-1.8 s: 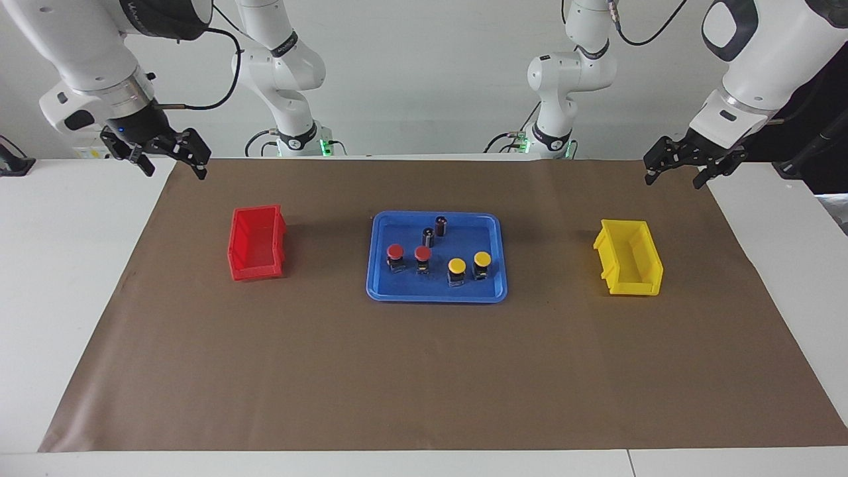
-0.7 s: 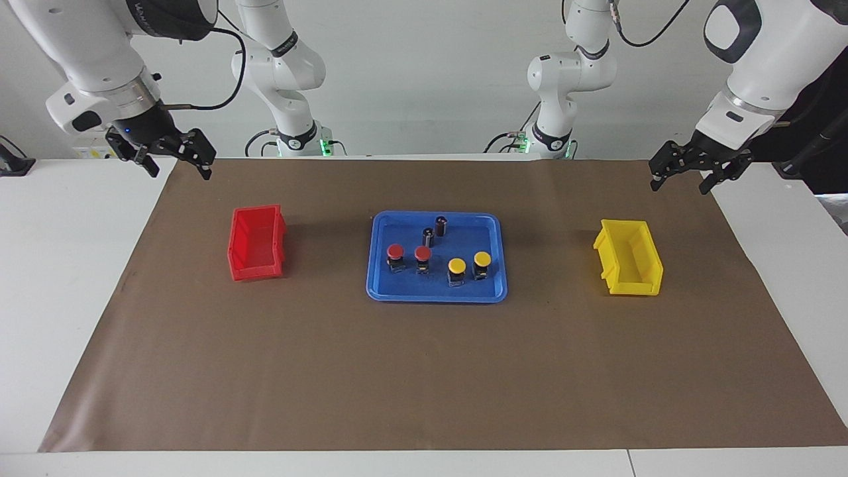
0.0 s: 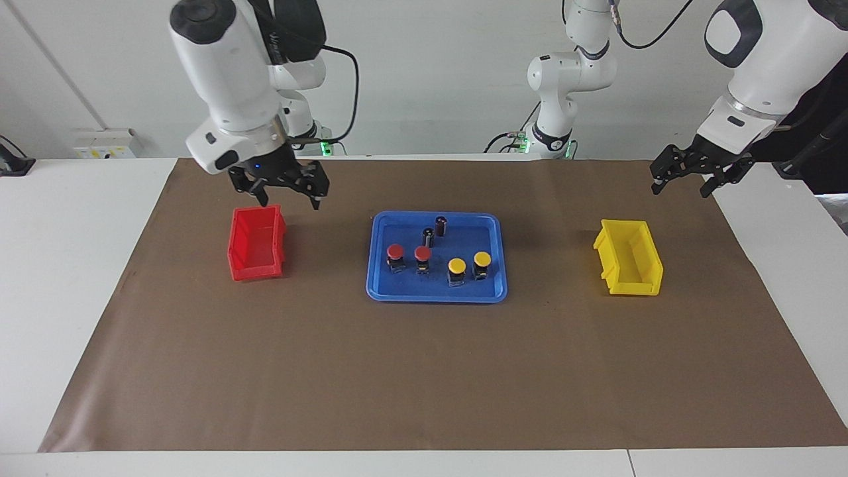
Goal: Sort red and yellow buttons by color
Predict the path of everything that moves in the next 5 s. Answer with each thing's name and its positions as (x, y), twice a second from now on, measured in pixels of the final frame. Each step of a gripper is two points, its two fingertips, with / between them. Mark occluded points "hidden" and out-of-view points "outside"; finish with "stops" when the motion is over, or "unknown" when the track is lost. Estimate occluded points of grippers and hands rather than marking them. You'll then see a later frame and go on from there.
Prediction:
red button: (395, 257) (395, 257) (395, 257) (395, 257) (395, 257) (395, 258) (387, 258) (322, 245) (266, 227) (252, 225) (253, 227)
robot's left gripper: (658, 191)/(704, 193) (661, 191)/(707, 193) (664, 192)/(708, 192) (634, 209)/(677, 206) (568, 252)/(603, 241) (544, 261)/(578, 250) (503, 249)/(539, 242) (479, 248)/(515, 242) (470, 251)/(505, 246) (470, 254)/(502, 249) (469, 261)/(500, 257)
robot's right gripper: (266, 203)/(314, 206) (361, 241)/(402, 243) (370, 245)/(407, 246) (380, 252)/(410, 251) (380, 254)/(406, 253) (383, 257)/(404, 256) (385, 258)/(401, 257) (311, 247)/(329, 246) (243, 222)/(261, 220) (239, 224)/(256, 222) (241, 228)/(258, 227)

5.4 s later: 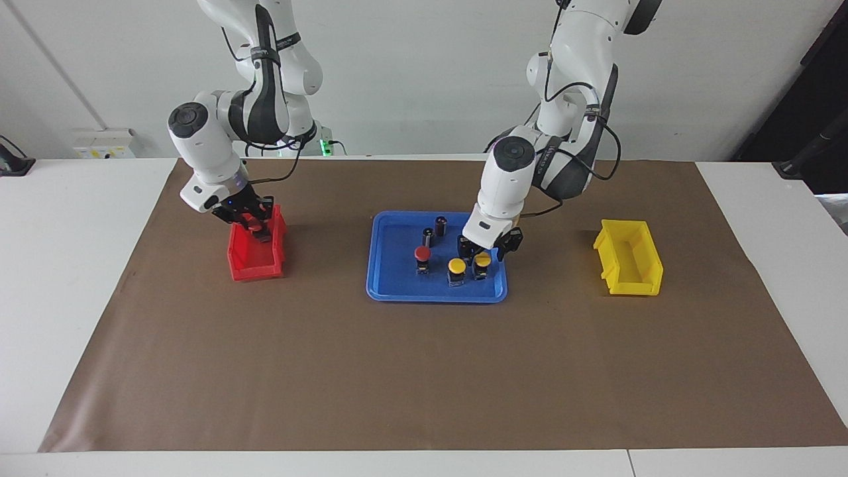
red button: (423, 260) (423, 260) (423, 260) (423, 260) (423, 260) (423, 260) (423, 260) (423, 260) (419, 258) (380, 252) (282, 243)
yellow button: (481, 265) (483, 266) (528, 250) (619, 238) (652, 236) (637, 240) (628, 243) stops
robot's left gripper: (470, 264)/(498, 260) (476, 265)/(492, 263) (521, 248)/(537, 243) (621, 233)/(639, 230) (654, 231)/(671, 230) (635, 235)/(651, 234) (626, 241)/(641, 240) (623, 244)/(639, 243) (621, 244)/(640, 243) (631, 238)/(657, 236) (550, 238)/(586, 230)
robot's right gripper: (248, 228)/(264, 227) (246, 227)/(267, 225) (241, 226)/(265, 222) (269, 226)/(298, 222) (380, 238)/(410, 236) (407, 263)/(436, 261) (409, 263)/(435, 260) (409, 261)/(433, 258) (414, 262)/(430, 260) (379, 253)/(396, 253) (259, 238)/(278, 238)

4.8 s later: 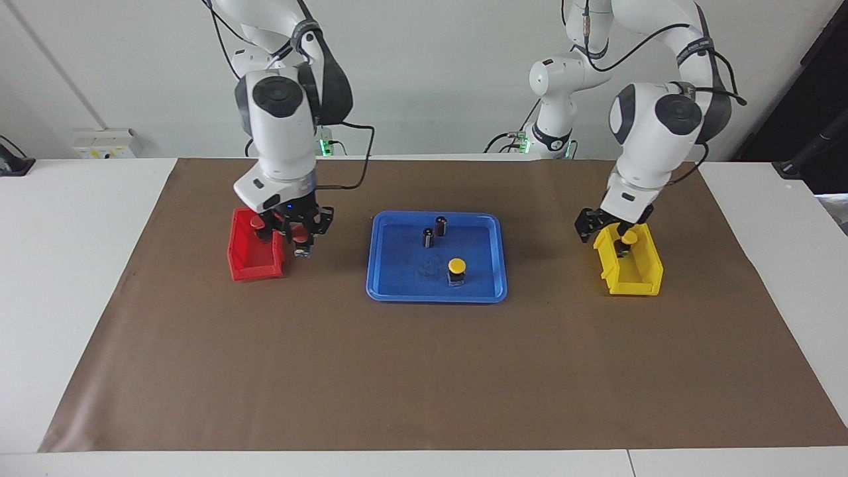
red button: (301, 242) (241, 245) (246, 243) (251, 244) (257, 246) stops
yellow button: (456, 272) (456, 272) (456, 272) (456, 272) (456, 272) (456, 272) (456, 272) (478, 268) (522, 262) (631, 258) (644, 268)
robot's left gripper: (582, 240)/(615, 234) (492, 243)/(529, 235) (449, 269)/(484, 260) (442, 273)/(472, 265) (443, 277)/(471, 269) (447, 276)/(469, 270) (448, 275)/(469, 268) (451, 274)/(466, 270) (500, 266)/(515, 259) (637, 254)/(654, 250) (649, 265)/(665, 263)
robot's right gripper: (287, 240)/(307, 241) (228, 243)/(247, 242) (239, 243)/(256, 241) (240, 245)/(257, 244) (246, 246)/(263, 245) (245, 247)/(264, 246) (243, 246)/(264, 244) (229, 236)/(255, 233) (210, 197)/(257, 193) (164, 174)/(214, 173) (147, 176)/(198, 176)

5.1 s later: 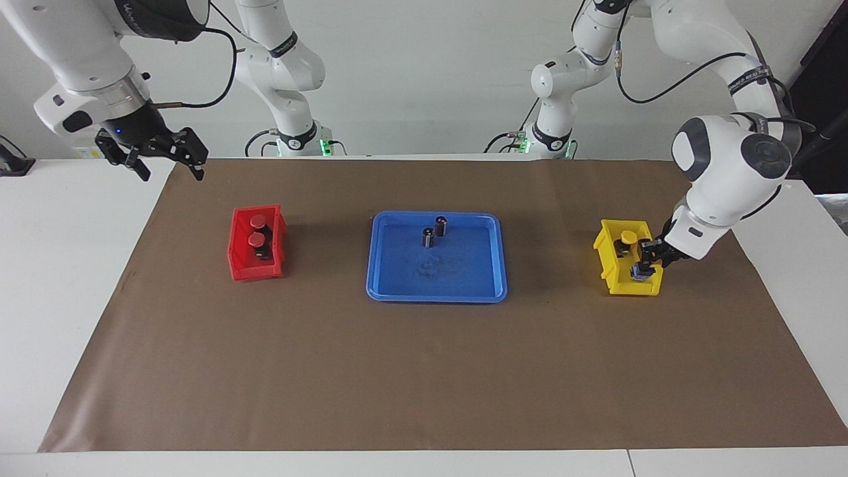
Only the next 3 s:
robot's left gripper: (646, 267)/(663, 265) (643, 265)/(659, 264) (637, 267)/(653, 266) (633, 270)/(648, 269) (634, 265)/(670, 263) (642, 252)/(683, 250) (652, 211)/(698, 207)

